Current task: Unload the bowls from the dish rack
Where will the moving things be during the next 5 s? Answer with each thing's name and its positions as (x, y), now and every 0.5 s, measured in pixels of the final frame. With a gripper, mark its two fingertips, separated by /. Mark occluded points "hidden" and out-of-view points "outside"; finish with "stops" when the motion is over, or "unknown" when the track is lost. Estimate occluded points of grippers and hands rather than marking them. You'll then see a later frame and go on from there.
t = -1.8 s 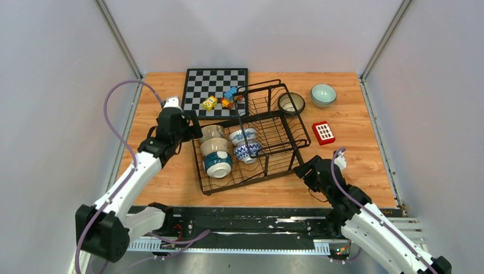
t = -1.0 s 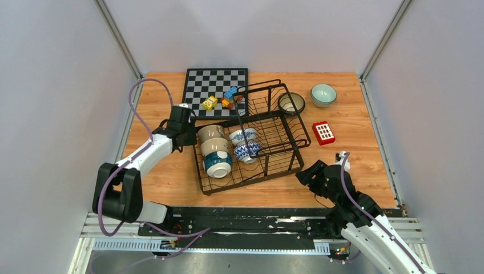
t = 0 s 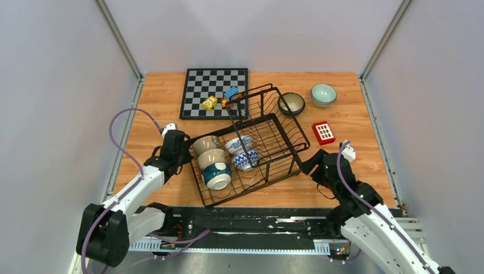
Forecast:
robot's left gripper: (190, 154)/(190, 154) (193, 161)/(193, 161) (192, 162)/(192, 162) (194, 162)/(194, 162) (210, 150)/(210, 150) (186, 141)/(199, 138) (176, 147)/(192, 144) (170, 141)/(191, 137) (172, 151)/(193, 146) (176, 157)/(195, 151) (178, 163)/(195, 153)
robot's right gripper: (303, 163)/(316, 171) (299, 168)/(309, 176) (299, 170)/(302, 172) (301, 164)/(303, 166) (300, 159)/(302, 161) (298, 154)/(300, 155) (296, 151)/(301, 154) (299, 158)/(307, 163) (283, 180)/(292, 185) (287, 164)/(296, 168) (277, 172)/(286, 167)

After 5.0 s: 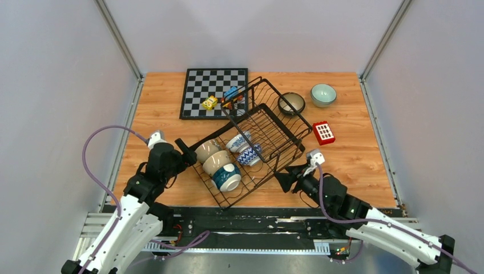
black wire dish rack: (250, 143) (250, 143) (250, 142) (254, 140) (258, 138) (261, 136) (264, 137) stops
teal bowl with white interior: (226, 177) (226, 177) (225, 175) (232, 174) (238, 173) (243, 171) (252, 172) (254, 173) stops
cream bowl: (217, 163) (217, 163) (217, 161) (222, 161) (227, 160) (230, 160) (239, 162) (241, 163) stops
beige patterned bowl: (208, 151) (208, 151) (207, 150) (211, 150) (215, 150) (218, 150) (225, 153) stops
white bowl with blue floral pattern: (240, 142) (240, 142) (239, 142) (243, 140) (246, 137) (248, 136) (253, 137) stops
blue zigzag bowl: (250, 155) (250, 155) (250, 154) (254, 152) (258, 149) (261, 146) (267, 146) stops
robot's left gripper: (178, 163)/(195, 153) (178, 165)/(194, 154) (178, 165)/(195, 155) (179, 164)/(196, 154) (180, 163)/(198, 154) (181, 157)/(200, 150) (187, 155)/(205, 150) (191, 155)/(209, 152) (199, 156)/(216, 156) (221, 160)/(232, 164) (238, 165)/(248, 170)
robot's right gripper: (275, 172)/(285, 167) (273, 163)/(278, 160) (274, 158)/(276, 157) (281, 153)/(284, 152) (286, 148)/(288, 147) (290, 145)/(292, 145) (299, 142)/(301, 142) (301, 144)/(307, 144) (294, 157)/(310, 156) (283, 179)/(294, 178) (281, 179)/(292, 178)

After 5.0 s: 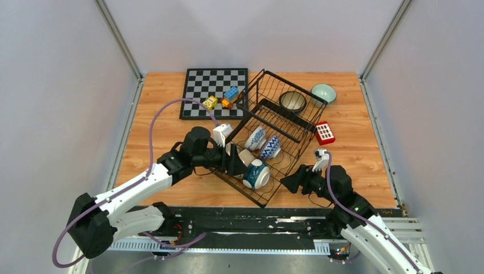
teal bowl with white interior: (256, 174) (256, 174) (257, 174) (258, 174) (259, 175) (262, 175) (261, 173) (264, 170) (252, 162) (242, 165) (235, 179)
robot's left gripper: (238, 166)/(249, 170) (240, 175)/(249, 178) (247, 177)/(254, 179) (253, 177)/(257, 178) (256, 175)/(258, 176) (260, 175)/(261, 175) (262, 173)/(262, 173) (266, 169)/(266, 169) (261, 168)/(261, 168) (242, 187)/(242, 187) (235, 198)/(235, 198)
robot's right gripper: (281, 179)/(291, 178) (280, 178)/(290, 177) (279, 178)/(289, 177) (279, 178)/(289, 177) (279, 178)/(289, 177) (280, 179)/(289, 177) (280, 178)/(289, 177) (281, 179)/(290, 177) (285, 176)/(294, 173) (286, 165)/(295, 157) (256, 170)/(265, 158)

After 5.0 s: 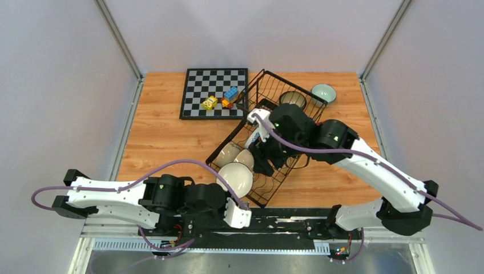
teal bowl with white interior: (234, 180) (234, 188) (234, 188) (239, 186) (250, 180) (259, 170) (255, 163) (254, 159) (251, 159) (250, 159) (247, 161)
robot's left gripper: (234, 198)/(234, 198) (232, 206)/(232, 206) (231, 208)/(231, 208) (235, 204)/(234, 208) (224, 171)/(232, 201) (227, 166)/(246, 178) (211, 153)/(234, 149) (217, 154)/(237, 151) (232, 157)/(241, 156) (235, 158)/(236, 158) (232, 159)/(232, 159)
robot's right gripper: (254, 171)/(263, 159) (240, 173)/(249, 161) (242, 176)/(247, 168) (245, 174)/(245, 174) (263, 164)/(263, 164) (273, 158)/(273, 158) (272, 154)/(272, 154) (271, 152)/(271, 152) (267, 151)/(267, 151) (265, 152)/(265, 152) (250, 156)/(267, 148)

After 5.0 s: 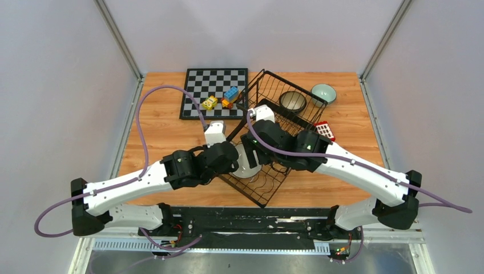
teal bowl with white interior: (247, 161) (199, 132) (165, 130) (161, 124) stops
robot's left gripper: (231, 158)/(231, 158) (166, 128)/(166, 128) (156, 140)/(156, 139) (152, 135)/(152, 135) (150, 138)/(157, 130) (159, 114)/(178, 103) (213, 142)/(229, 150) (217, 147)/(231, 155) (226, 156)/(238, 163) (230, 159)/(241, 164) (235, 164)/(244, 168)
robot's right gripper: (249, 156)/(268, 148) (267, 159)/(288, 146) (268, 184)/(284, 168) (275, 178)/(291, 163) (281, 172)/(299, 156) (283, 168)/(302, 154) (266, 175)/(283, 163) (253, 170)/(269, 164) (252, 161)/(265, 159) (253, 171)/(264, 167) (260, 173)/(269, 168)

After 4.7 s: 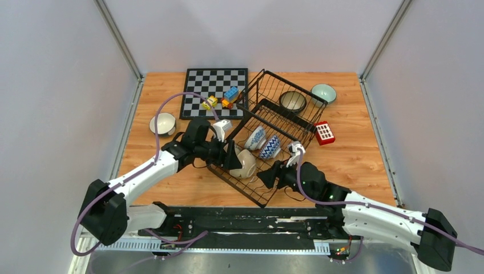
cream bowl: (243, 164) (243, 164) (243, 164) (244, 165) (245, 165) (247, 166) (249, 166) (252, 164) (254, 162) (255, 157) (249, 153)
robot's left gripper: (232, 162)/(242, 166) (237, 163)/(246, 167) (243, 164)/(248, 166) (246, 164)/(248, 165) (247, 165)/(249, 165) (249, 165)/(251, 166) (252, 165)/(253, 164) (256, 165)/(256, 165) (259, 161)/(259, 161) (260, 160)/(261, 159) (257, 155)/(257, 155)
robot's right gripper: (257, 173)/(267, 169) (261, 174)/(270, 169) (262, 174)/(271, 170) (263, 175)/(271, 171) (264, 175)/(271, 172) (273, 175)/(283, 172) (284, 181)/(297, 181) (283, 181)/(293, 182) (281, 180)/(289, 181) (279, 181)/(290, 182) (276, 178)/(289, 179)

